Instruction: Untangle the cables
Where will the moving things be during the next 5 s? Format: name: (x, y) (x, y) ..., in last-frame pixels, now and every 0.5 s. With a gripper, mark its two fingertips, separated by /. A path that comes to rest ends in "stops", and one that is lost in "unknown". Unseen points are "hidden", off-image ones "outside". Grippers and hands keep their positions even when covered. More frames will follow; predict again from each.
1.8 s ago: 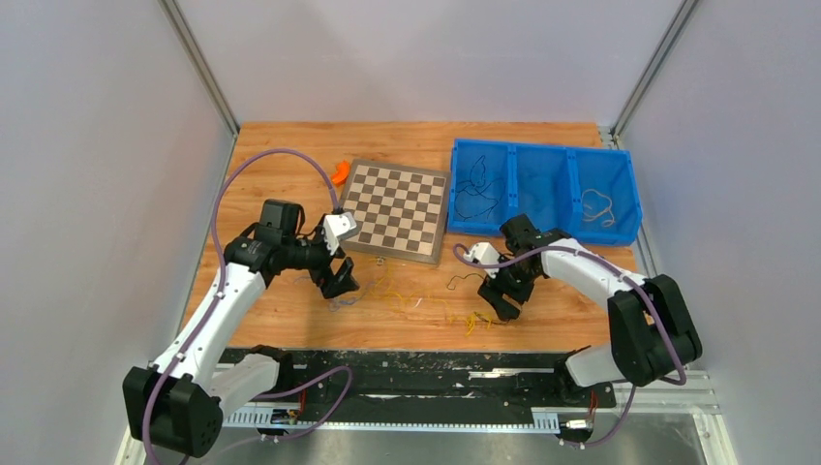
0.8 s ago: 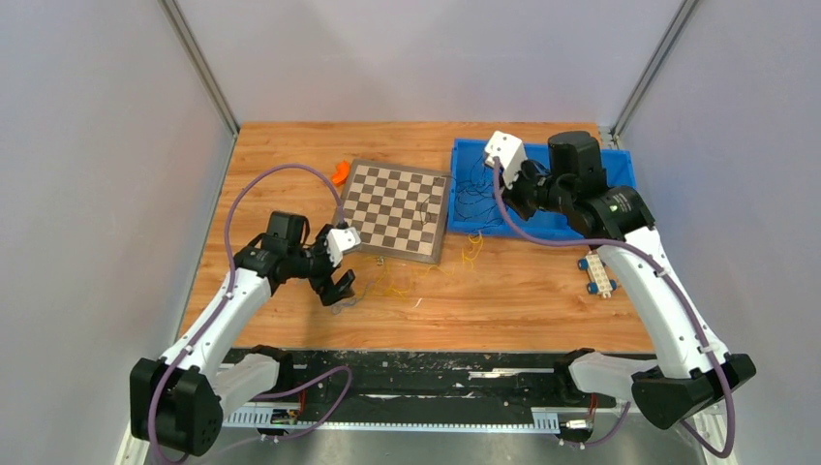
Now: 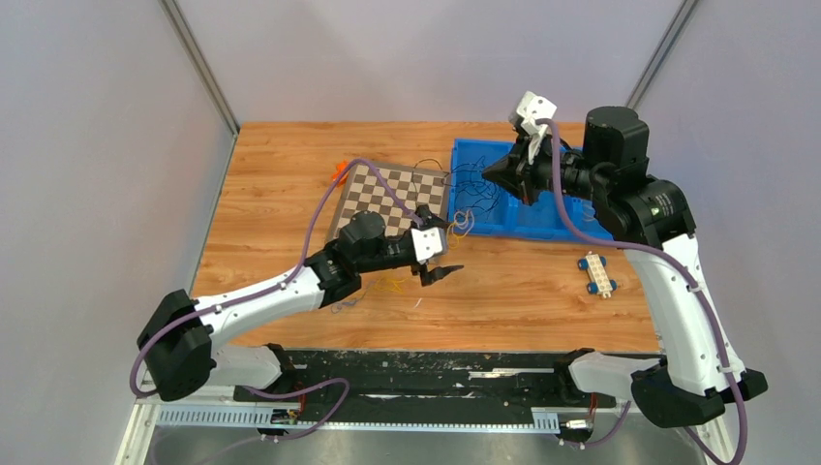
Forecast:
black cable: (445, 180) (472, 159) (554, 112) (512, 138) (496, 179) (483, 191) (480, 190) (480, 193) (480, 193) (480, 193) hidden
yellow cable: (443, 241) (422, 250) (360, 275) (354, 281) (354, 283) (354, 284) (354, 284) (353, 286) (350, 291) (373, 269) (392, 271)
yellow cable: (390, 279) (381, 278) (360, 277) (354, 284) (354, 285) (354, 286) (354, 286) (353, 288) (349, 293) (372, 277) (393, 282)
light blue cable: (346, 303) (346, 304) (346, 308) (346, 308) (346, 308) (346, 308) (346, 308) (346, 308) (345, 308) (348, 287) (378, 296)
robot's left gripper: (454, 226)/(463, 264) (413, 252)/(413, 252) (340, 277)/(340, 277) (334, 259)/(346, 281) (328, 250)/(348, 277) (324, 246)/(346, 272) (324, 248)/(345, 274) (331, 270)/(348, 297) (348, 272)/(358, 290) (372, 244)/(372, 244) (392, 227)/(392, 227)
robot's right gripper: (483, 174)/(484, 172) (535, 137)/(536, 136) (593, 108)/(595, 108) (550, 144)/(551, 143) (505, 182)/(506, 182) (509, 182)/(510, 182) (485, 177)/(489, 178) (472, 183)/(506, 179) (466, 210)/(492, 194) (458, 220)/(477, 198) (400, 259)/(406, 218)

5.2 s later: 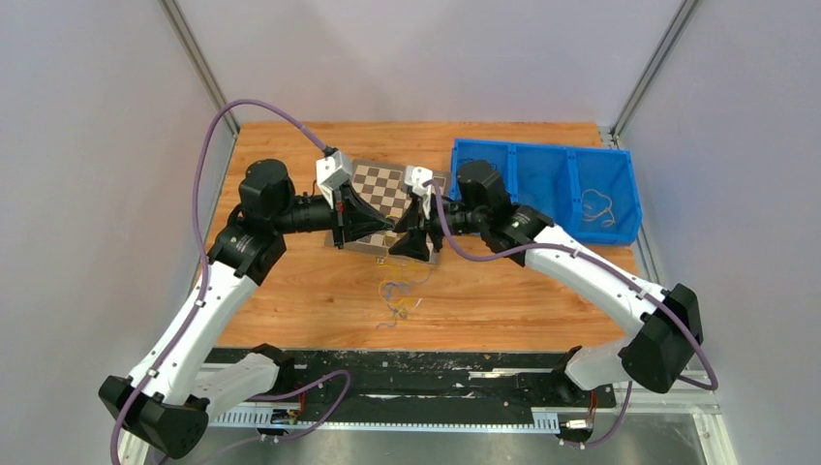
yellow cable: (399, 275) (397, 243) (376, 194) (348, 158) (331, 147) (345, 192) (353, 212) (353, 212) (357, 198) (382, 229) (389, 234)
yellow cable: (400, 288) (423, 304) (405, 243) (393, 209) (387, 214) (383, 248) (380, 261) (382, 261) (380, 260) (382, 257) (389, 257)
light blue cable: (394, 303) (423, 304) (428, 301) (437, 293) (456, 297) (427, 297) (412, 297) (412, 297) (409, 299) (392, 312) (396, 313)
robot's left gripper: (395, 224)/(395, 224) (361, 163)/(361, 163) (315, 81)/(315, 81) outside outside (307, 89)/(307, 89) (312, 91)/(312, 91) (306, 92)/(306, 92) (284, 92)/(284, 92) (280, 175)/(312, 178) (355, 183)/(370, 216)
robot's right gripper: (389, 250)/(392, 231) (423, 298)/(423, 294) (442, 304)/(443, 302) (456, 294)/(456, 293) (483, 290)/(484, 285) (445, 264)/(454, 227) (381, 266)/(384, 232) (364, 247)/(365, 241) (366, 237)/(366, 236) (393, 219)/(393, 217) (393, 224)/(393, 223)

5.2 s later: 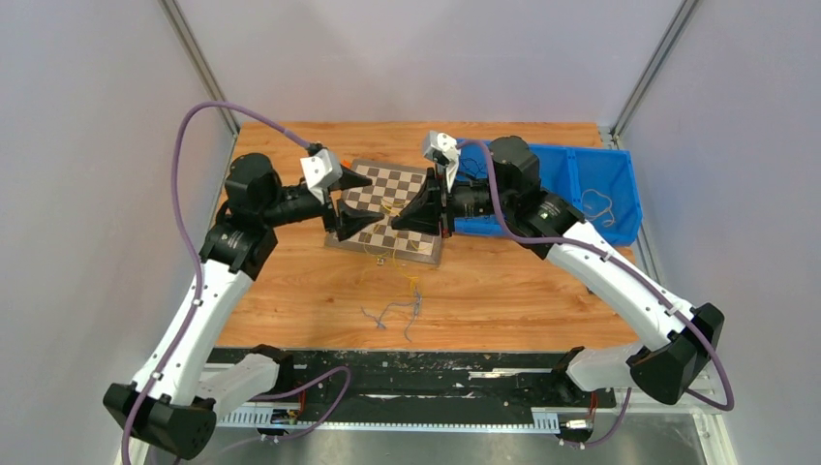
yellow cable: (391, 235) (390, 213) (416, 192) (475, 176) (493, 151) (594, 170) (601, 181) (600, 194) (598, 206) stops
yellow cable: (391, 257) (380, 229) (363, 222) (327, 259) hidden hidden hidden hidden hidden hidden hidden
robot's left gripper: (374, 183)/(385, 215) (386, 219)/(386, 219) (342, 246)/(342, 246) (322, 257)/(328, 261) (313, 224)/(338, 246) (315, 225)/(340, 245) (315, 223)/(340, 243) (312, 246)/(335, 266) (308, 278)/(325, 302) (338, 275)/(343, 301) (353, 248)/(353, 248)
robot's right gripper: (391, 225)/(391, 223) (384, 203)/(384, 202) (429, 131)/(430, 130) (460, 105)/(461, 103) (506, 95)/(508, 94) (618, 91)/(620, 91) (607, 128)/(608, 128) (594, 150)/(622, 151) (534, 179)/(564, 166) (520, 195)/(547, 180) (515, 194)/(539, 177)

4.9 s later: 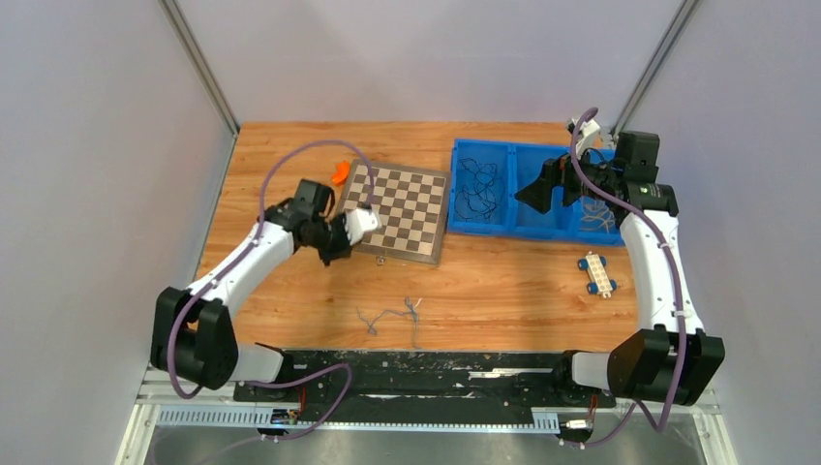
yellow cable: hidden (394, 143) (396, 154) (388, 160) (387, 148) (386, 143) (418, 196) (402, 227) (389, 253) (372, 244) (387, 232)
robot's left gripper: (351, 256)/(351, 256) (374, 167)/(374, 167) (387, 147)/(387, 147) (383, 144)/(383, 144) (380, 141)/(380, 141) (377, 146)/(377, 146) (380, 205)/(380, 205) (381, 209)/(381, 209) (325, 214)/(340, 220) (308, 221)/(326, 225) (308, 222)/(325, 225)
robot's right gripper: (516, 194)/(541, 178) (459, 199)/(473, 169) (392, 214)/(400, 177) (377, 179)/(384, 162) (378, 165)/(381, 157) (385, 155)/(385, 154) (417, 149)/(417, 148) (453, 171)/(467, 150) (418, 250)/(427, 224) (391, 258)/(394, 242) (393, 243)/(394, 242)

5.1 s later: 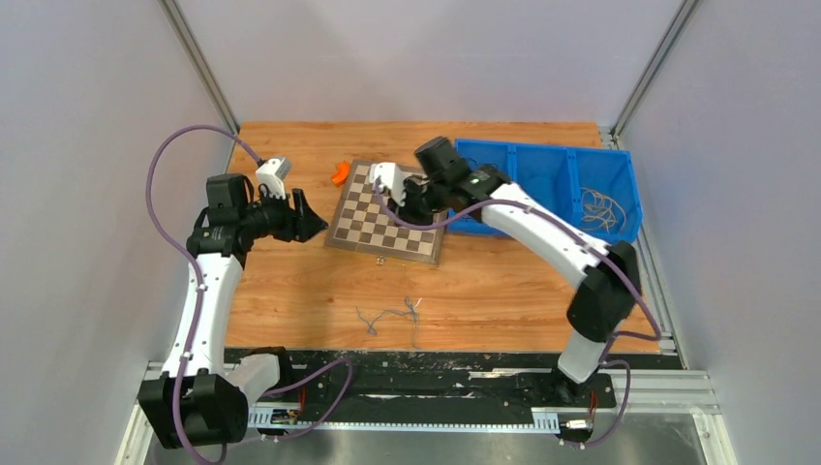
yellow cable: (391, 229) (495, 191) (624, 158) (618, 189) (610, 195) (607, 201) (604, 196) stops
robot's left gripper: (310, 221)/(327, 223) (315, 208)/(331, 210) (322, 204)/(336, 205) (323, 202)/(337, 203) (322, 205)/(337, 205) (322, 208)/(337, 208) (320, 214)/(337, 216) (320, 256)/(335, 275) (299, 252)/(324, 259) (299, 251)/(324, 253) (303, 241)/(326, 242)
robot's right gripper: (397, 224)/(397, 223) (489, 141)/(490, 140) (646, 114)/(648, 113) (637, 156)/(639, 156) (608, 168)/(609, 168) (590, 178)/(592, 178) (588, 163)/(622, 152) (478, 234)/(494, 201) (418, 321)/(424, 286) (420, 303)/(420, 301) (481, 184)/(482, 183)

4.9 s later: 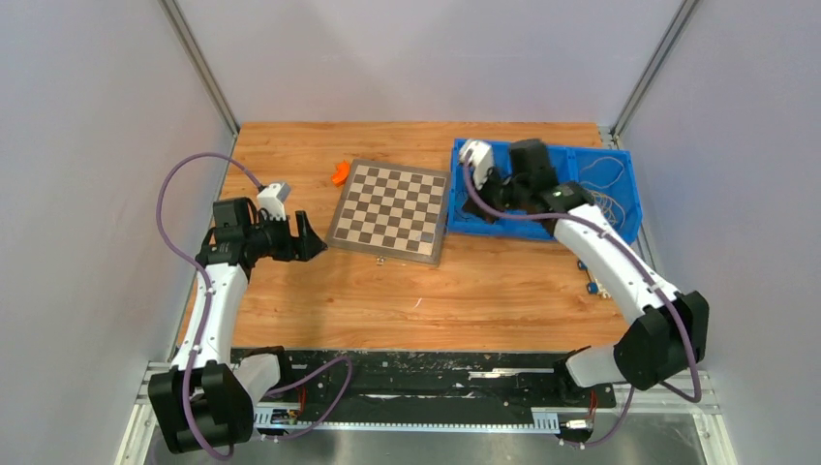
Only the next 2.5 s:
light blue cable: hidden (547, 141) (538, 185) (536, 198) stops
robot's left gripper: (302, 244)/(326, 245) (302, 228)/(328, 226) (300, 224)/(326, 222) (297, 220)/(324, 221) (274, 203)/(308, 209) unknown
robot's right gripper: (462, 210)/(463, 209) (571, 137)/(572, 136) (548, 174)/(555, 171) (536, 168)/(565, 154) (535, 227)/(568, 222) unknown

